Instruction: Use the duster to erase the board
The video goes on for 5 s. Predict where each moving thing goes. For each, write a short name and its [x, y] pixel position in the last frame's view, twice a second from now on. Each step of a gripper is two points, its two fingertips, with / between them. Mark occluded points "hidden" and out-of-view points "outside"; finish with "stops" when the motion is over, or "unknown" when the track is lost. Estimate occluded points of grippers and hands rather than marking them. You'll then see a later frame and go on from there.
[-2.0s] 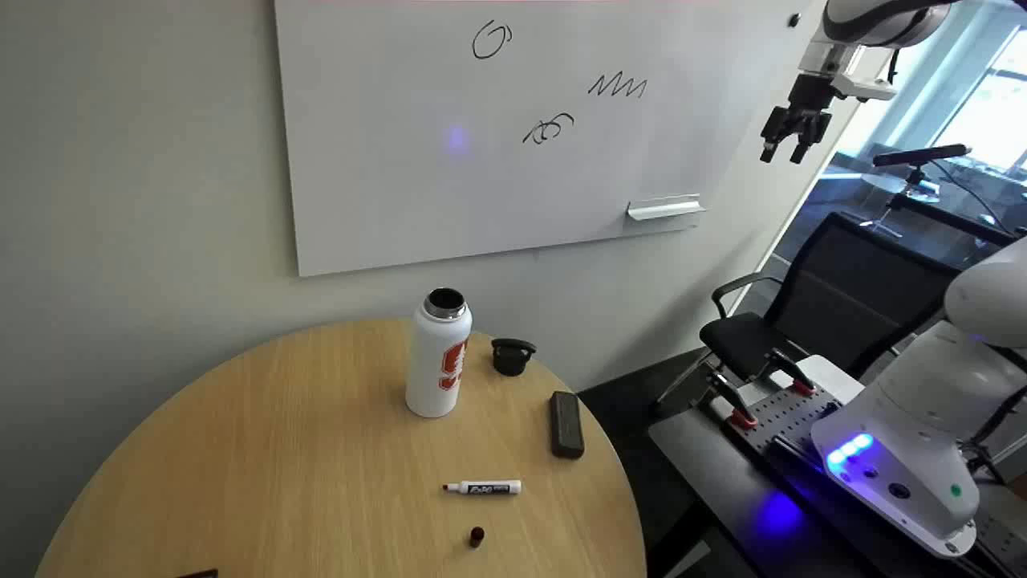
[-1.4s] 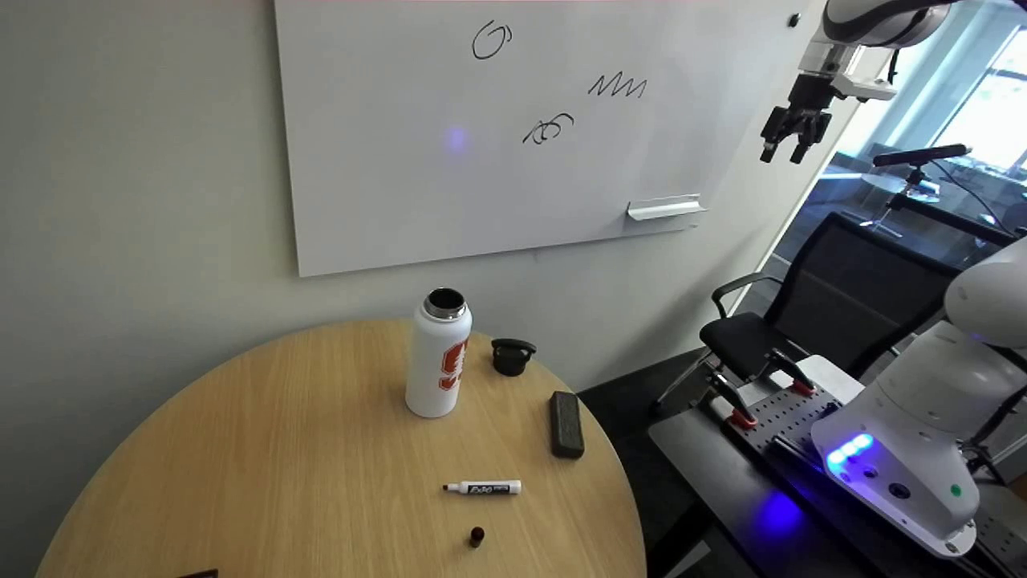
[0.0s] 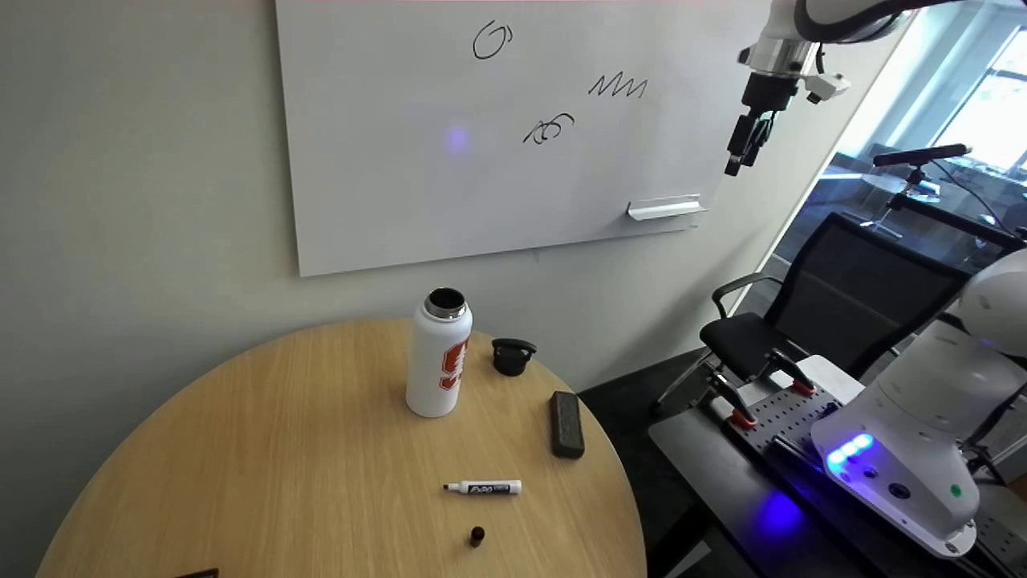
gripper: [744, 166]/[730, 175] [739, 174]/[732, 189] [727, 180]/[727, 198] [675, 237]/[692, 265] [670, 258]/[692, 286] [642, 277]/[671, 309] [594, 339]/[634, 368] [584, 348]/[625, 374] [567, 369]/[614, 385] [553, 407]/[598, 407] [551, 422]/[591, 414]

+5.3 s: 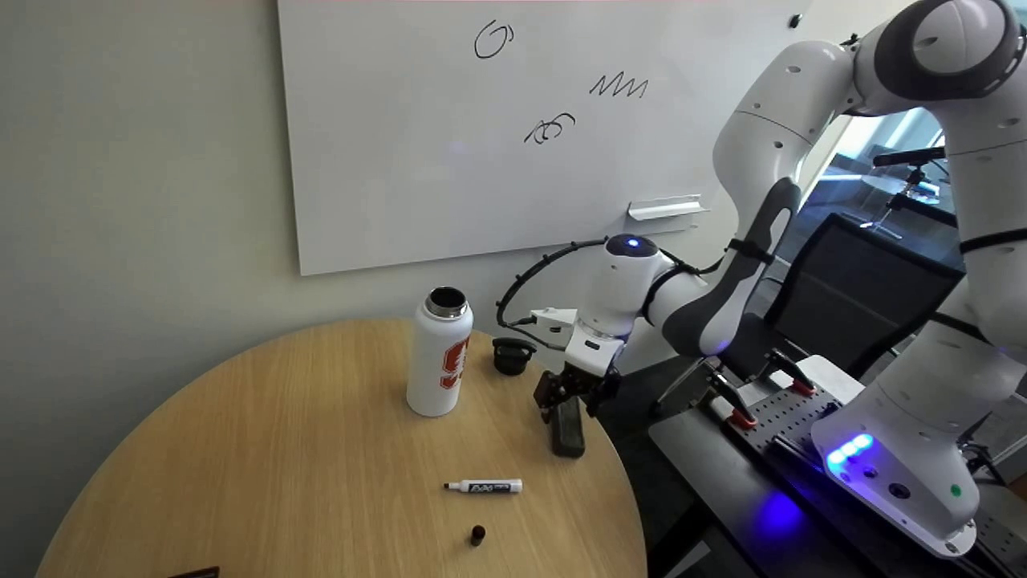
black whiteboard eraser: [566, 424] [566, 424] [568, 424] [569, 425] [571, 419] [579, 371] [585, 329] [583, 304] [573, 220] [570, 171] [567, 97]
gripper: [547, 419]/[588, 413] [546, 418]/[590, 417] [547, 417]/[592, 420] [551, 415]/[591, 421] [558, 418]/[583, 423] [560, 379]/[584, 391] [583, 311]/[603, 331] [583, 300]/[602, 321] [570, 208]/[580, 235] [572, 149]/[575, 178] [568, 111]/[566, 140]

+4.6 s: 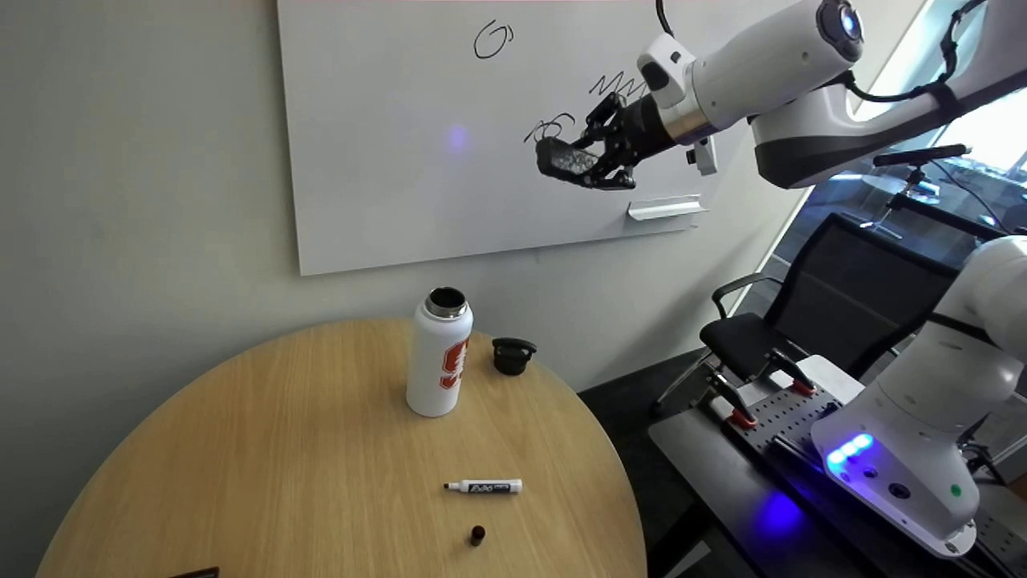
black whiteboard eraser: [570, 162] [567, 81] [561, 31] [551, 27] [541, 24] [532, 25] [521, 24] [509, 19] [495, 16] [480, 33] [468, 48]
gripper: [571, 151]/[575, 180] [569, 88]/[564, 118] [569, 21]/[557, 52] [567, 19]/[553, 49] [558, 18]/[544, 48] [548, 23]/[534, 52] [537, 17]/[521, 46] [529, 4]/[513, 31] [512, 11]/[498, 38] [495, 34]/[482, 60] [478, 53]/[466, 80]

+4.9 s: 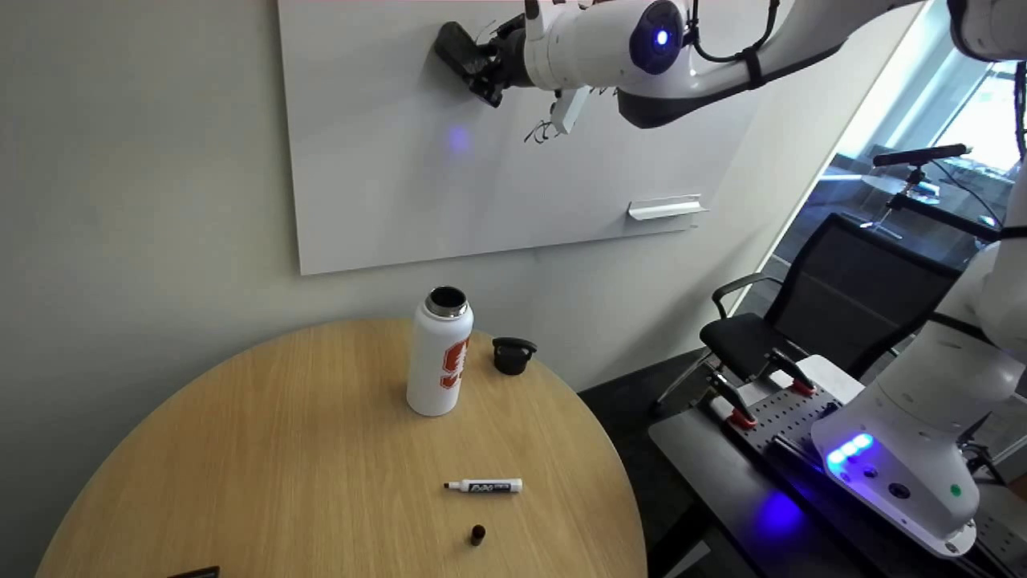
black whiteboard eraser: [464, 55] [479, 31] [510, 6] [531, 6] [567, 90] [587, 196] [590, 242] [585, 292] [572, 367] [547, 401] [530, 413]
gripper: [478, 54]/[467, 81] [487, 30]/[475, 58] outside/[514, 20] outside/[528, 19] [578, 71]/[574, 101] [589, 204]/[599, 233] [591, 217]/[602, 245] [584, 285]/[599, 312] [574, 356]/[590, 381] [550, 395]/[563, 420] [531, 396]/[539, 419]

